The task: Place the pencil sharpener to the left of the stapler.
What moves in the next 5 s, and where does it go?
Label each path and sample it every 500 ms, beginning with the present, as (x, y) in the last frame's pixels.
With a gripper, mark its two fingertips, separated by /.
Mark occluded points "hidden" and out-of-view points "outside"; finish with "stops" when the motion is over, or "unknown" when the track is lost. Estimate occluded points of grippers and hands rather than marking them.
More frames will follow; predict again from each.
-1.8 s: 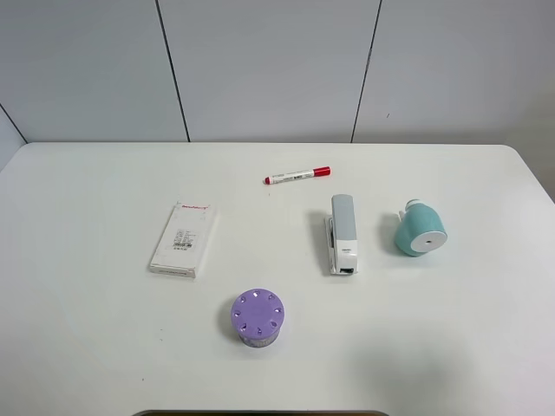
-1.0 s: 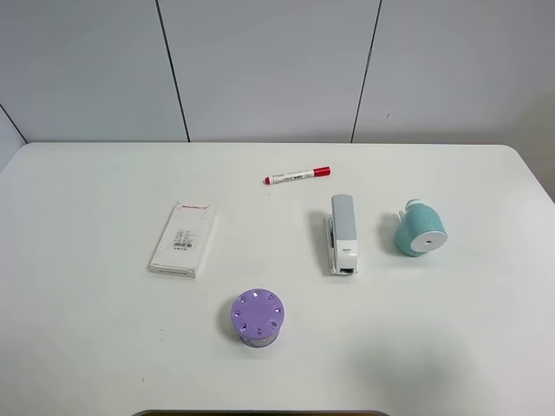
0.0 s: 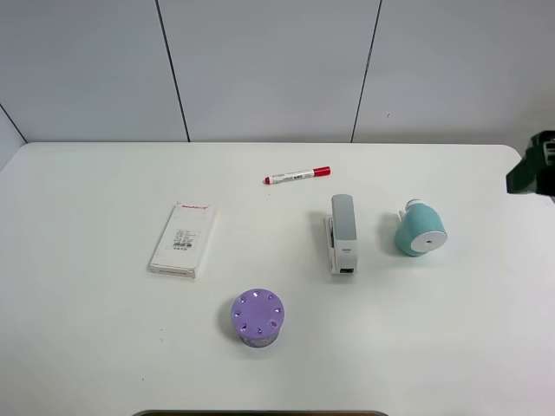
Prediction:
black robot gripper: (509, 192)/(553, 192) (462, 165)/(543, 164) (428, 198)/(496, 196) (414, 213)/(477, 209) (402, 224)/(460, 221) (397, 231)/(454, 227) (394, 231)/(449, 228) (390, 239)/(445, 235) (388, 236)/(443, 231) stops

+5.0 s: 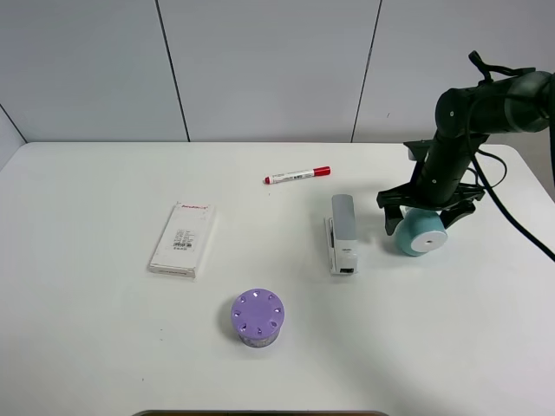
teal pencil sharpener: (421, 229) (421, 229) (421, 229) (419, 229) (418, 229) (418, 229) (419, 213) (426, 177) (371, 175) (339, 179) (306, 184)
black robot gripper: (388, 236)/(443, 231) (387, 242)/(442, 236) (386, 248)/(441, 241) (391, 248)/(437, 241) (393, 248)/(436, 241) (393, 248)/(436, 241) (393, 231)/(439, 224) (400, 193)/(450, 188) (342, 198)/(393, 185) (313, 202)/(360, 188) (284, 206)/(328, 191)

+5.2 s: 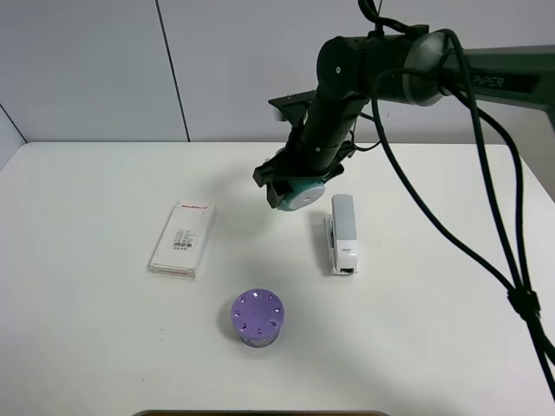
teal pencil sharpener: (293, 185) (289, 203) (286, 218) (285, 229) (282, 234) stops
black robot gripper: (272, 208)/(315, 192) (269, 226)/(310, 210) (267, 241)/(307, 225) (266, 251)/(305, 234) (265, 257)/(301, 237) (266, 260)/(300, 237) (268, 261)/(300, 236) (266, 261)/(301, 235) (262, 258)/(302, 231) (261, 247)/(304, 221) (261, 235)/(306, 210)

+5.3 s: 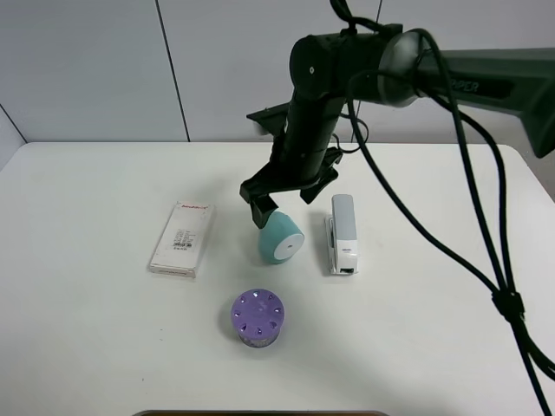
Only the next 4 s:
black robot gripper: (260, 228)/(308, 204) (301, 163)/(357, 136) (341, 98)/(405, 69) (415, 117)/(486, 108) outside outside outside outside outside

